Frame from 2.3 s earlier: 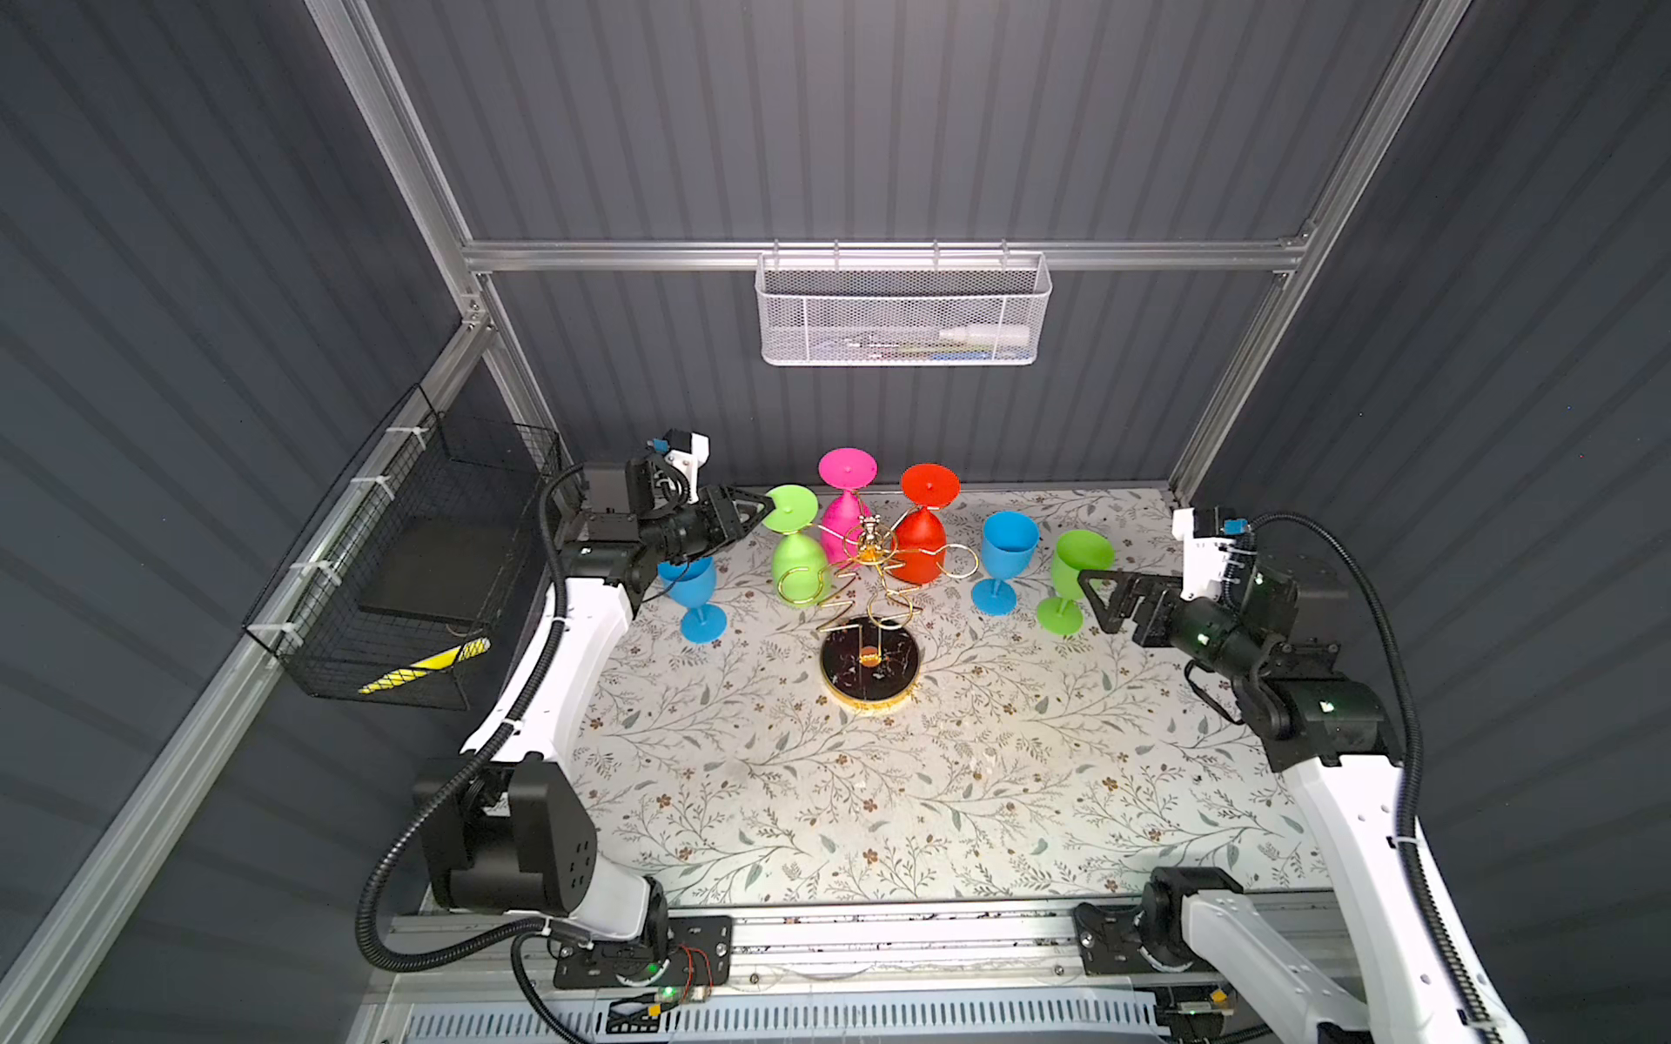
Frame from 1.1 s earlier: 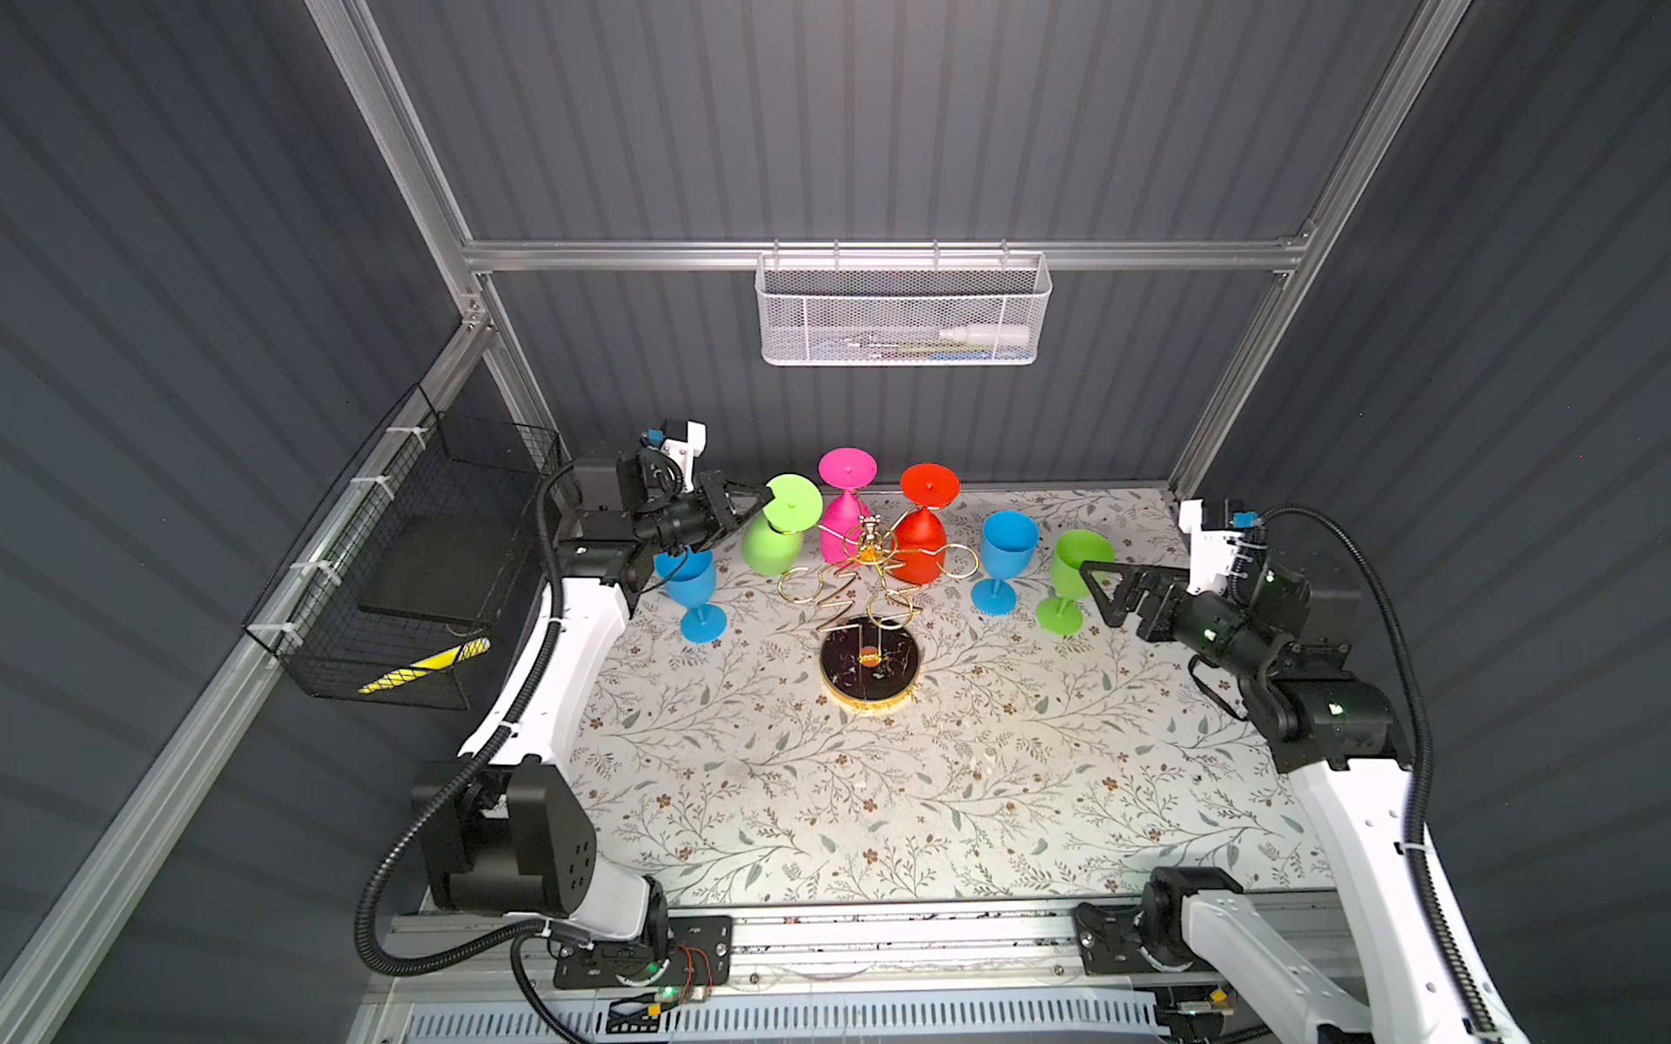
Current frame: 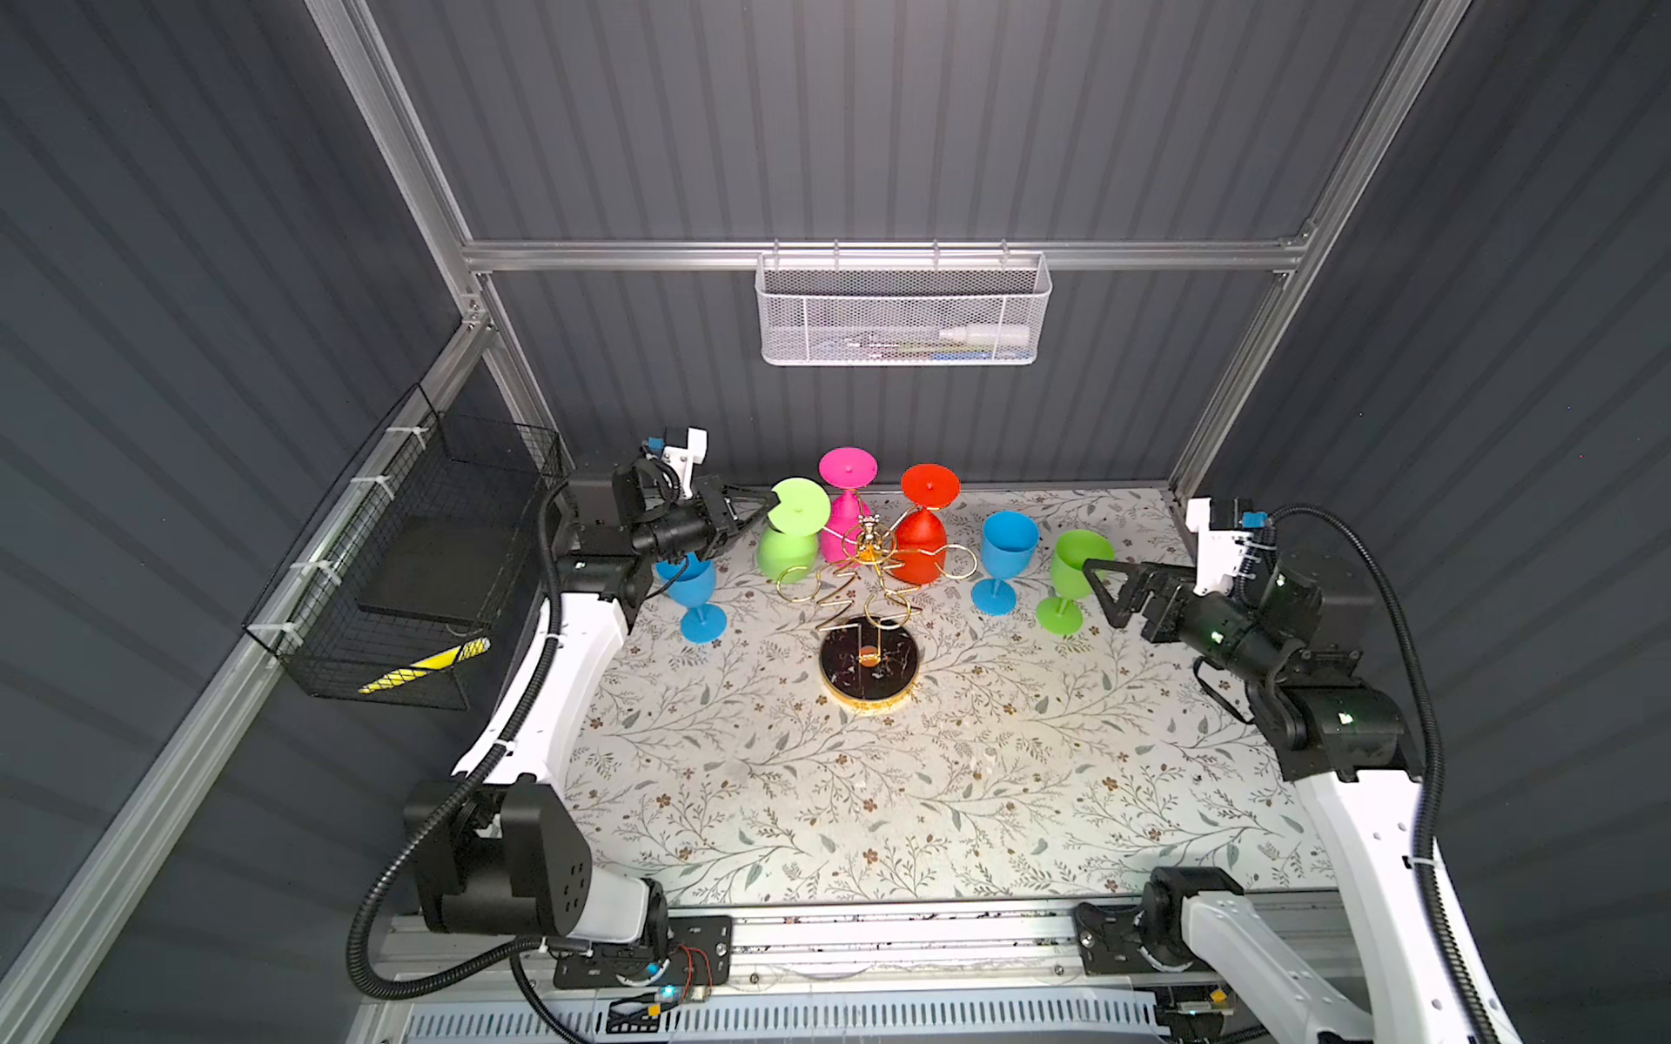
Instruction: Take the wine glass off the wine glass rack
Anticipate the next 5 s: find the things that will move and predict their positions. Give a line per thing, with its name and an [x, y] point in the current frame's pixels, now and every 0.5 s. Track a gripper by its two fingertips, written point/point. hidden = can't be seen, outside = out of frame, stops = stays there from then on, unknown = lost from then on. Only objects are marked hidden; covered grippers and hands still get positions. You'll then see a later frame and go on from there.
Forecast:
green wine glass: [791, 530] [813, 528] [803, 501] [749, 467] [754, 421] [808, 418] [850, 434] [855, 435] [857, 436] [862, 443] [881, 456]
robot's left gripper: [778, 499]/[778, 498] [800, 498]/[801, 498] [792, 469]/[793, 469] [718, 441]/[719, 441] [701, 386]/[701, 385] [793, 401]/[793, 401] [815, 412]/[815, 412] stops
robot's right gripper: [1086, 564]/[1139, 564] [1089, 566]/[1143, 564] [1091, 568]/[1146, 566] [1088, 567]/[1143, 561] [1022, 559]/[1076, 519] [928, 544]/[973, 476] [885, 507]/[929, 438] [844, 484]/[884, 423] [850, 486]/[886, 433] [842, 478]/[884, 420] [865, 495]/[902, 447]

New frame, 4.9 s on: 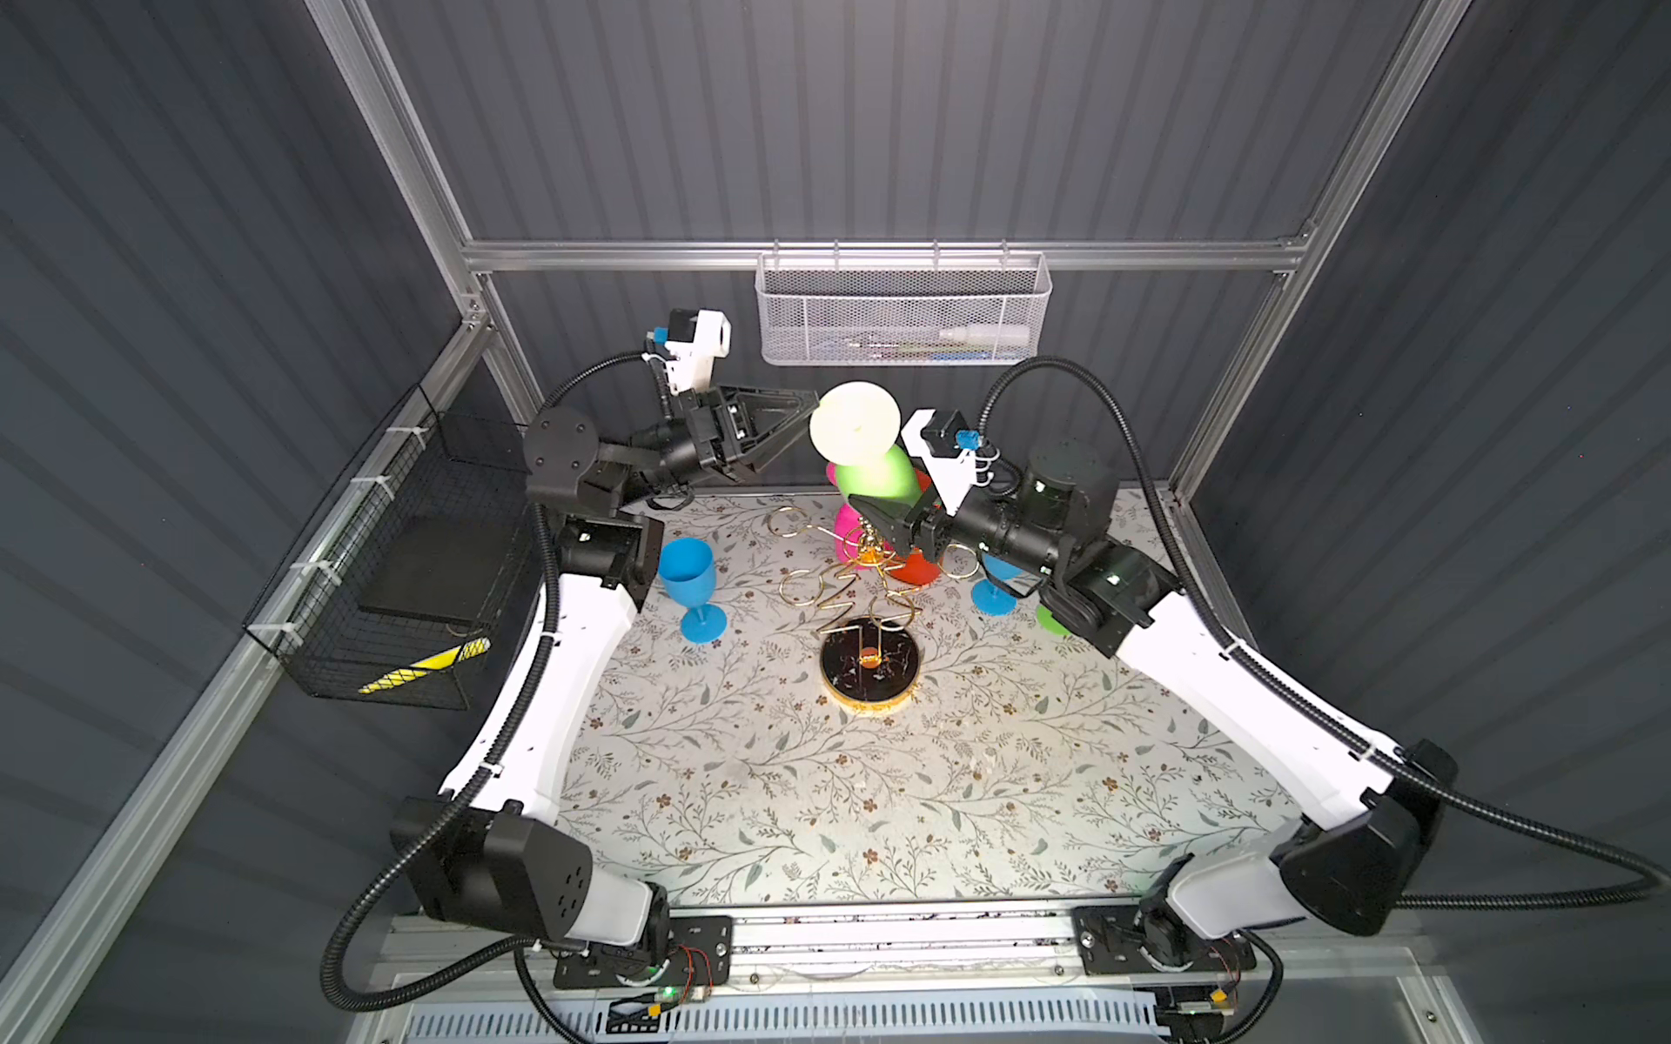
green wine glass: [867, 452] [944, 491] [941, 540] [933, 558] [929, 557] [931, 530] [930, 507] [930, 504] [932, 506] [1056, 519] [1093, 620]
robot's left gripper: [818, 413]/[813, 405] [793, 431]/[810, 440] [841, 466]/[863, 504] [858, 470]/[878, 510] [872, 486]/[877, 497] [852, 477]/[853, 478] [832, 465]/[833, 466] [833, 466]/[834, 467] [833, 469]/[834, 470] [772, 446]/[836, 479] [705, 440]/[786, 454]
robot's right gripper: [855, 492]/[891, 444] [940, 539]/[982, 500] [937, 576]/[978, 549] [911, 588]/[948, 564] [903, 589]/[938, 565] [925, 583]/[970, 548] [1023, 580]/[1053, 549] [988, 536]/[1011, 519] [980, 513]/[980, 512] [1099, 524]/[1099, 524] [1146, 631]/[1146, 631]

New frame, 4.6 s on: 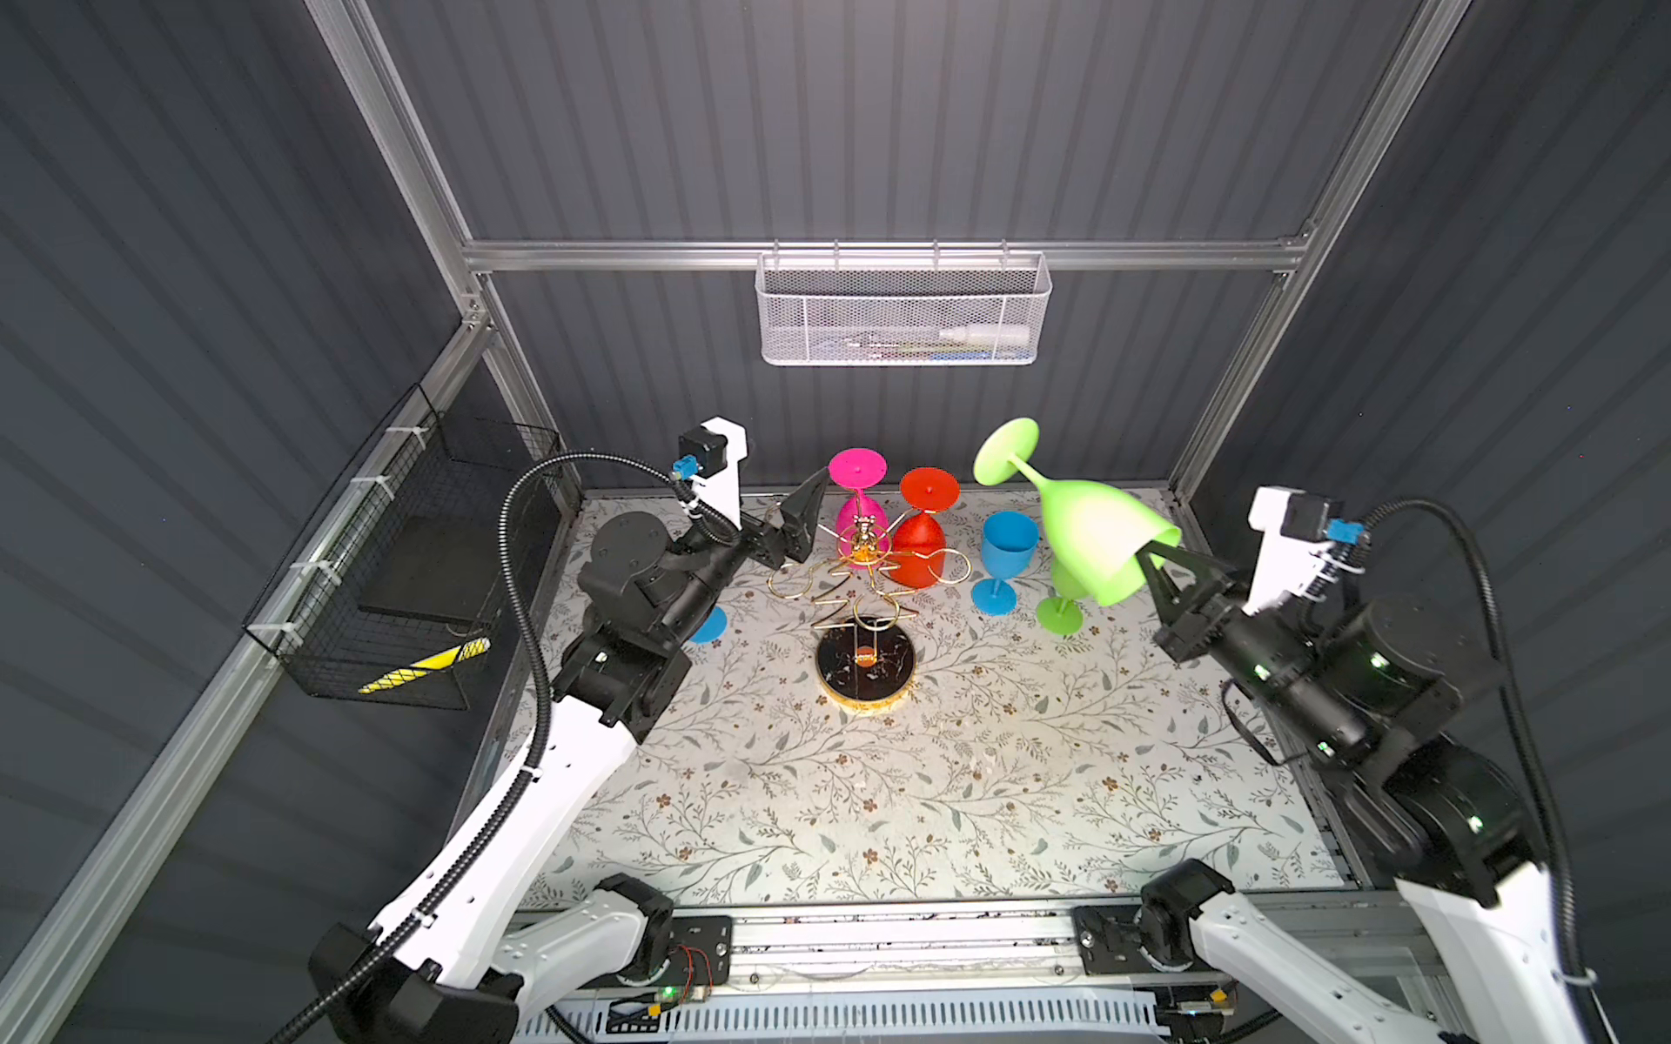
green wine glass: [1081, 522] [1097, 645] [1128, 660] [1144, 639] [1144, 603] stops
robot's left gripper: [752, 443]/[822, 471] [699, 442]/[781, 453] [671, 455]/[756, 460] [647, 470]/[732, 471] [630, 477]/[717, 475] [631, 481]/[716, 479] stops
robot's right gripper: [1138, 544]/[1139, 544] [1137, 645]/[1138, 645] [1168, 656]/[1169, 656] [1182, 636]/[1183, 636] [1183, 602]/[1185, 603] [1164, 588]/[1177, 591] [1186, 543]/[1216, 550] [1120, 492]/[1143, 501] [991, 496]/[1008, 506] [959, 479]/[976, 490] [947, 481]/[958, 488]

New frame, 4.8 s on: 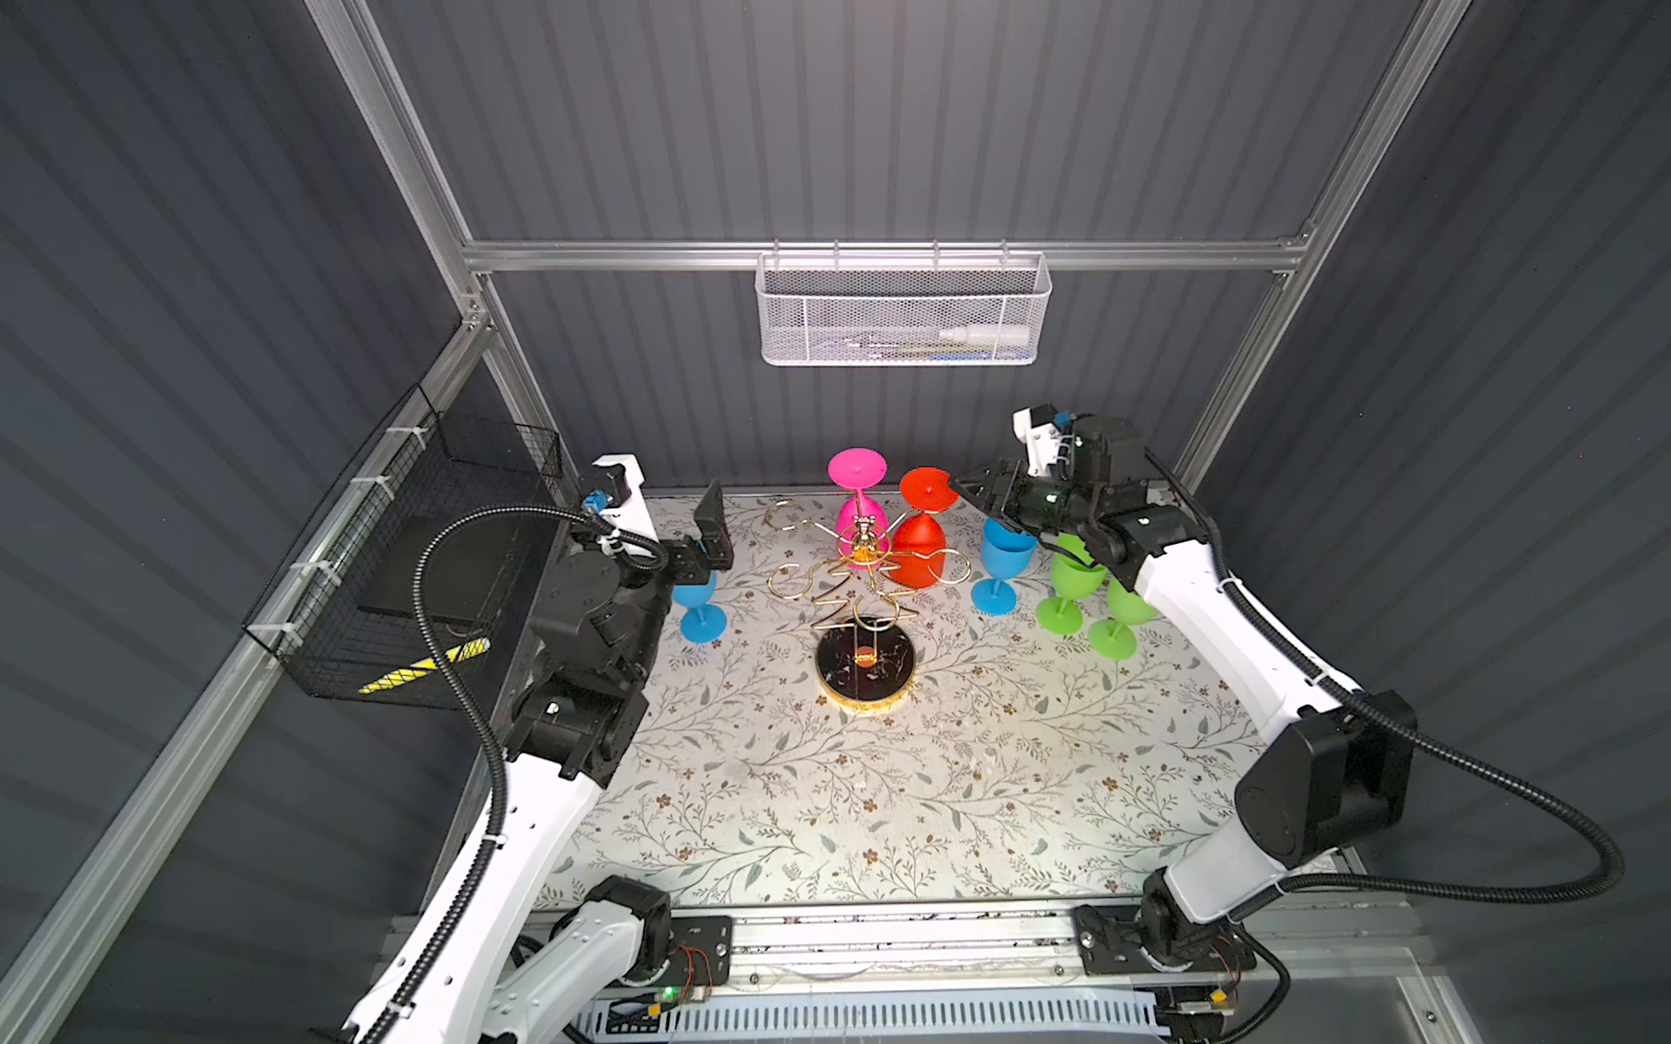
red wine glass: [919, 530] [929, 517] [931, 513] [914, 532] [945, 527] [1018, 491] [1001, 487] [953, 517] [919, 535] [906, 527] [898, 488]
robot's left gripper: [627, 490]/[712, 485] [625, 490]/[710, 486] [625, 492]/[710, 488] [624, 492]/[710, 488] [622, 492]/[708, 488] [736, 495]/[796, 533] [840, 493]/[881, 553] [892, 492]/[927, 560] [905, 489]/[939, 558] [899, 498]/[929, 555] [888, 489]/[921, 536]
robot's right gripper: [950, 478]/[965, 487] [950, 482]/[954, 484] [947, 470]/[948, 471] [929, 489]/[929, 489] [964, 490]/[964, 490] [1040, 462]/[1040, 462] [1035, 464]/[1035, 464] [997, 498]/[997, 498] [962, 518]/[962, 518] [968, 519]/[972, 519] [1051, 502]/[1081, 484]

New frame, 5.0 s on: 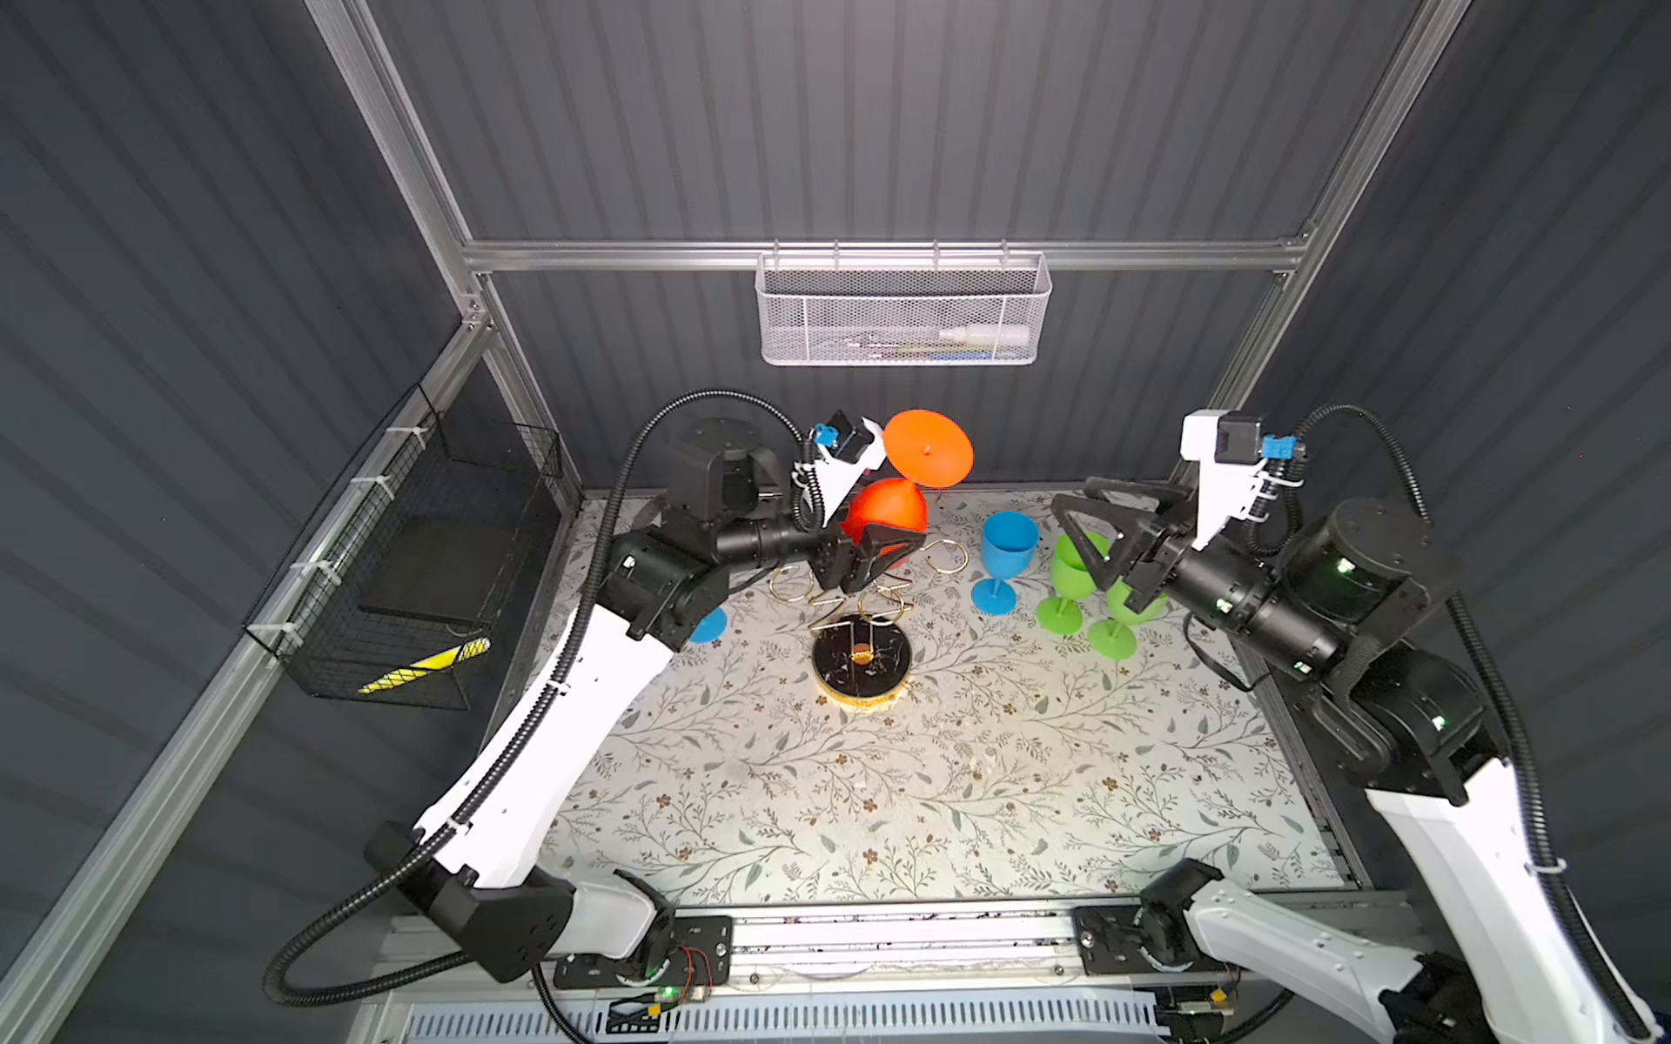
red wine glass: [898, 488] [901, 524] [903, 553] [903, 553] [905, 552] [904, 535] [920, 537] [924, 542] [909, 543] [842, 519] [722, 514]
robot's left gripper: [888, 489]/[921, 536] [894, 546]/[924, 579] [897, 551]/[927, 582] [897, 552]/[927, 581] [894, 553]/[926, 585] [847, 520]/[895, 588] [793, 491]/[852, 545] [825, 499]/[869, 543] [856, 519]/[857, 520] [810, 509]/[810, 510] [640, 504]/[642, 504]
robot's right gripper: [1051, 502]/[1081, 484] [986, 503]/[1023, 462] [929, 512]/[963, 463] [933, 487]/[950, 465] [948, 474]/[953, 468] [986, 452]/[987, 451] [1017, 456]/[1018, 455] [994, 476]/[996, 475] [983, 482]/[985, 479] [980, 502]/[1019, 465] [1015, 495]/[1066, 460]

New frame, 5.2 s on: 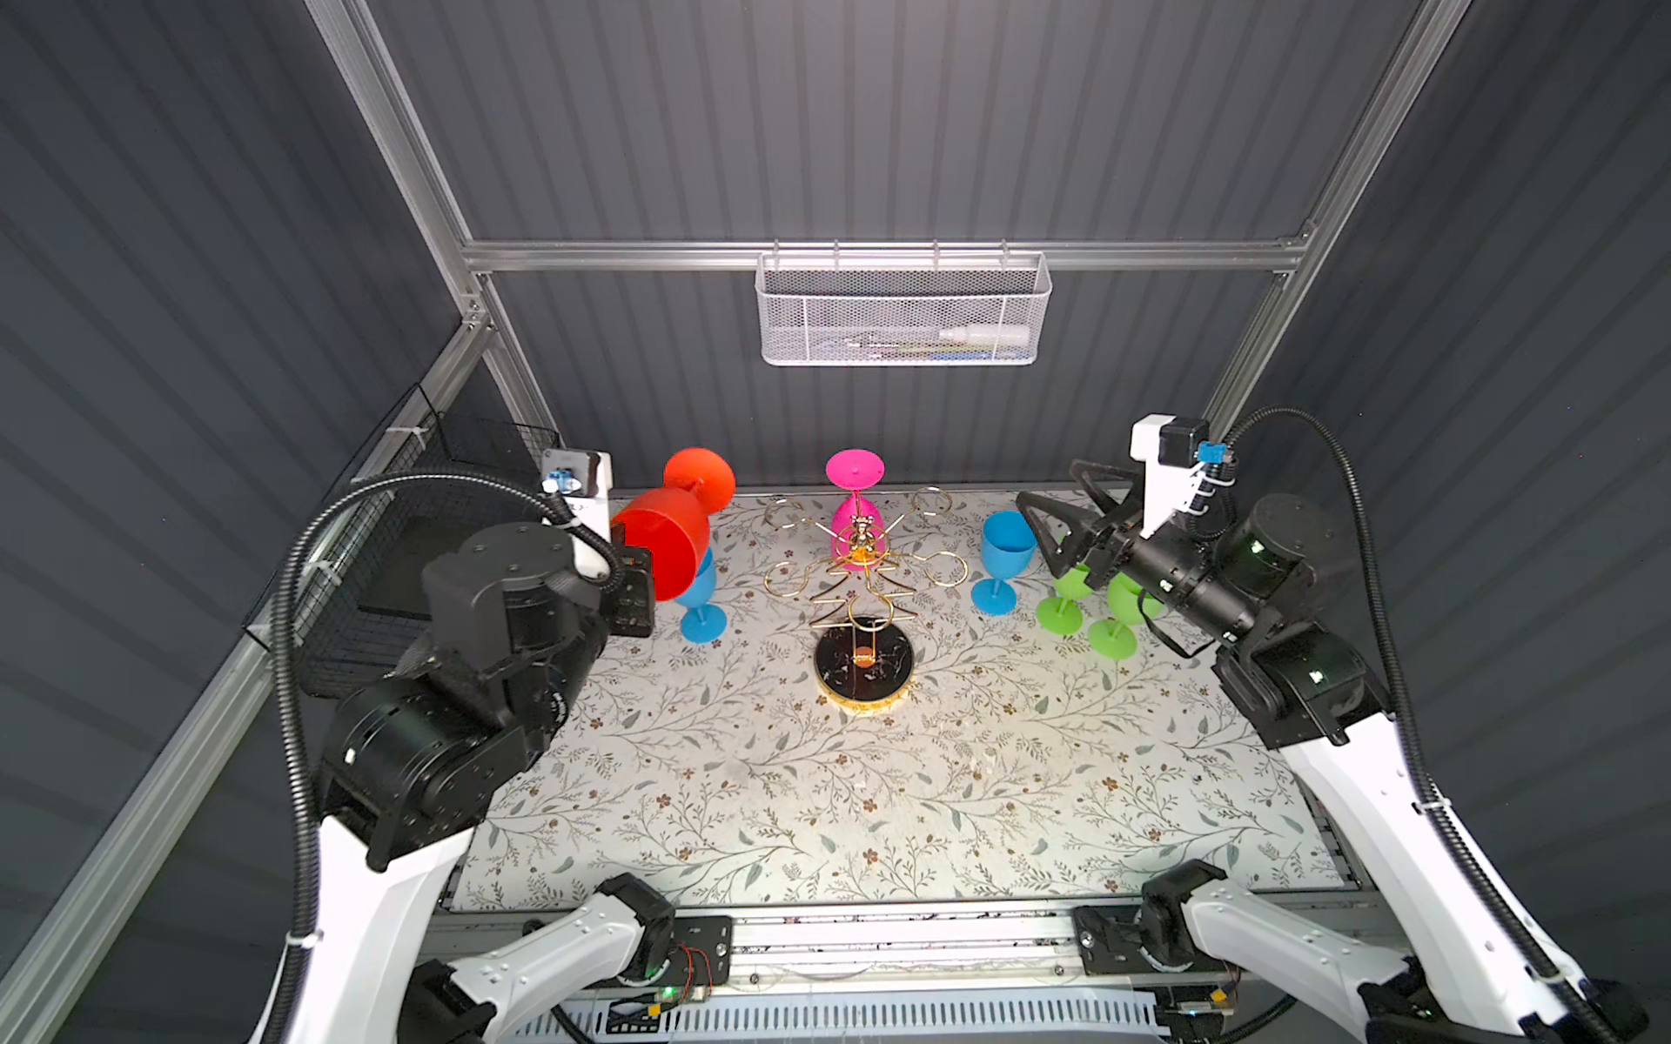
red wine glass: [668, 530] [688, 602] [712, 623] [737, 631] stops
robot's left gripper: [625, 532]/[626, 532] [641, 599]/[642, 599] [700, 630]/[701, 630] [709, 623]/[710, 623] [711, 608]/[715, 608] [706, 598]/[722, 598] [679, 528]/[720, 526] [719, 449]/[763, 445] [787, 454]/[823, 452] [811, 466]/[846, 465] [825, 468]/[847, 466]
robot's right gripper: [1020, 497]/[1072, 464] [1037, 501]/[1090, 481] [1044, 512]/[1097, 496] [1047, 515]/[1098, 502] [1044, 517]/[1092, 508] [1046, 516]/[1094, 508] [1049, 521]/[1097, 515] [1054, 531]/[1103, 523] [1057, 550]/[1107, 540] stops

